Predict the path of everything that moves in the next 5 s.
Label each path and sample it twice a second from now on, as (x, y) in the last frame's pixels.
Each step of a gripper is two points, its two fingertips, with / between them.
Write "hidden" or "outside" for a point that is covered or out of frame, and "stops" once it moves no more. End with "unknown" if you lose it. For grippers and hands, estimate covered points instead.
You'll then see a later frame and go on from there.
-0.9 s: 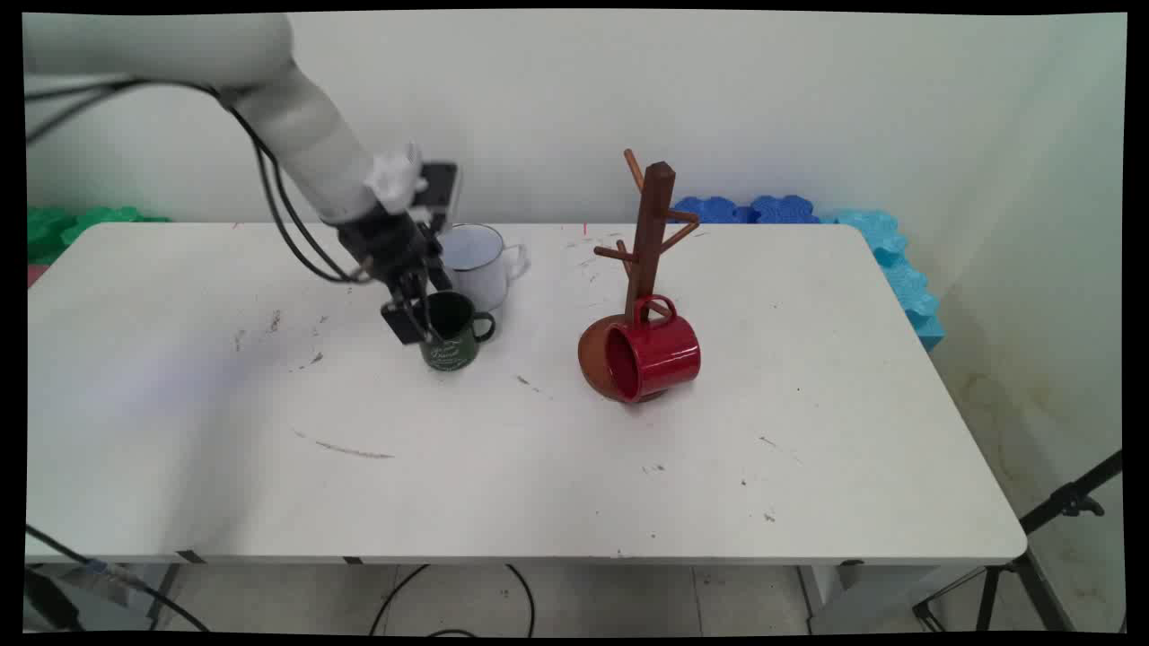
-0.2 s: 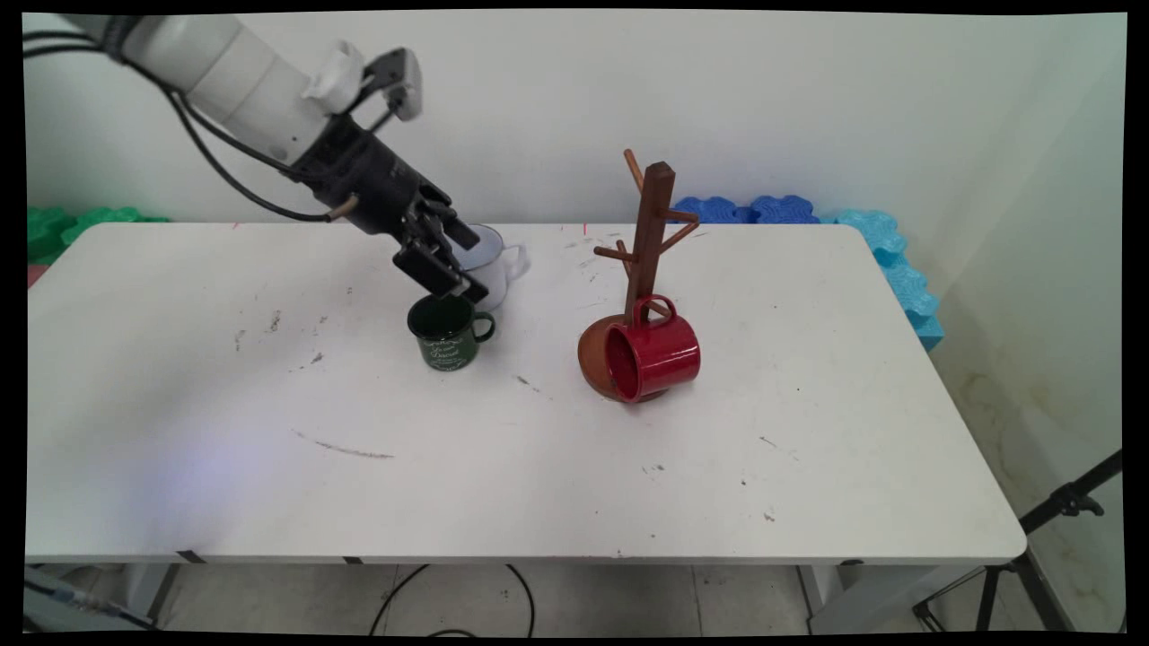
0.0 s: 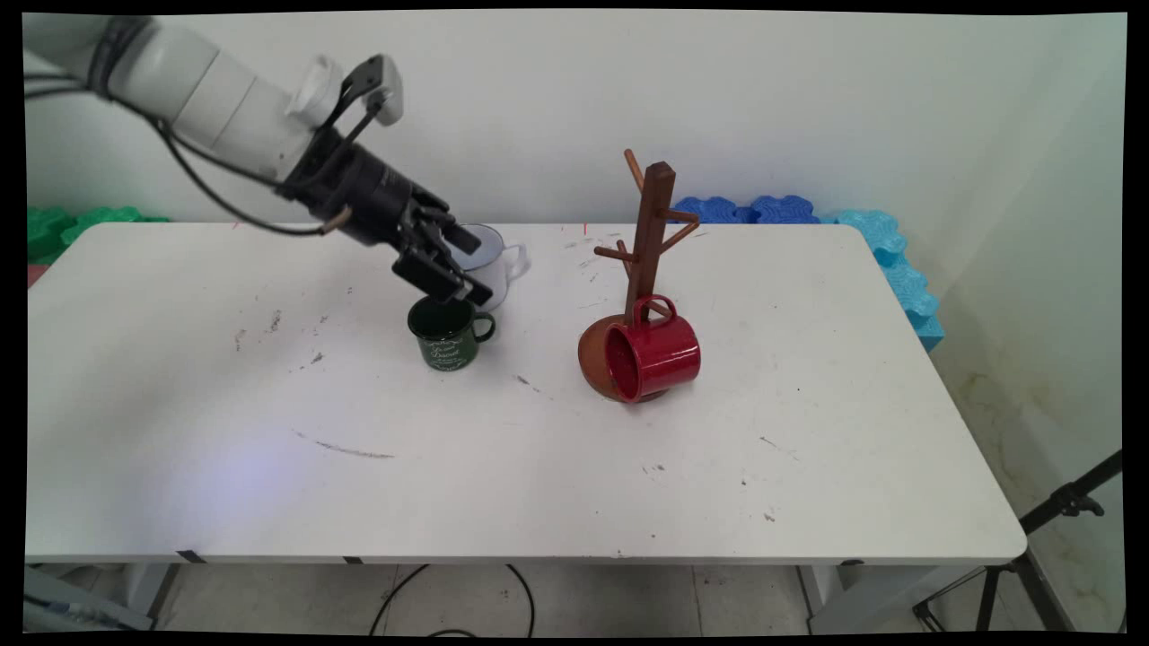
robot gripper: (486, 296)/(474, 246) (498, 325)/(483, 277) (535, 357)/(517, 310) (566, 365)/(544, 319) (596, 373)/(571, 328) (627, 380)/(598, 336) (646, 388)/(618, 343) (662, 389)/(633, 348) (668, 377)/(651, 357) (667, 374)/(658, 363) (673, 376)/(664, 364)

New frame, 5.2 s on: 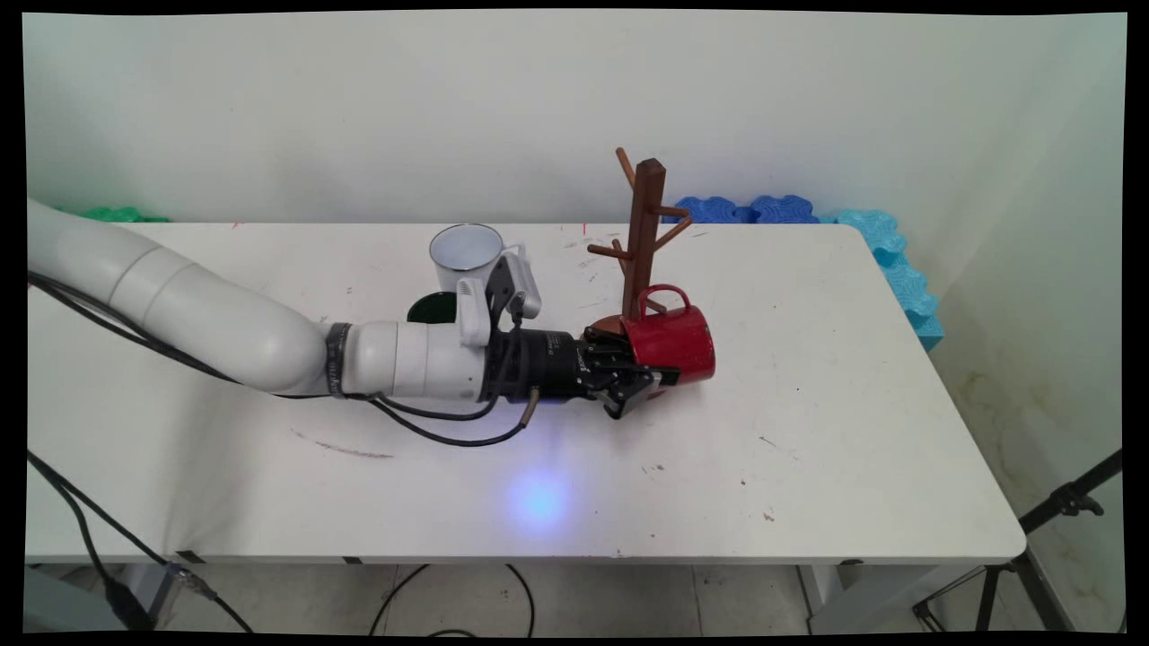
red mug: (668, 343) (653, 345) (637, 346) (585, 338) (525, 335) (465, 342) (431, 355) (425, 365) (425, 370) (429, 374) (440, 378)
robot gripper: (677, 377)/(668, 364) (659, 380)/(652, 367) (641, 382)/(636, 370) (583, 375)/(582, 361) (517, 370)/(519, 356) (451, 375)/(456, 361) (413, 388)/(421, 373) (408, 395)/(417, 379) (414, 398)/(421, 381) (430, 406)/(434, 382) (463, 423)/(466, 380)

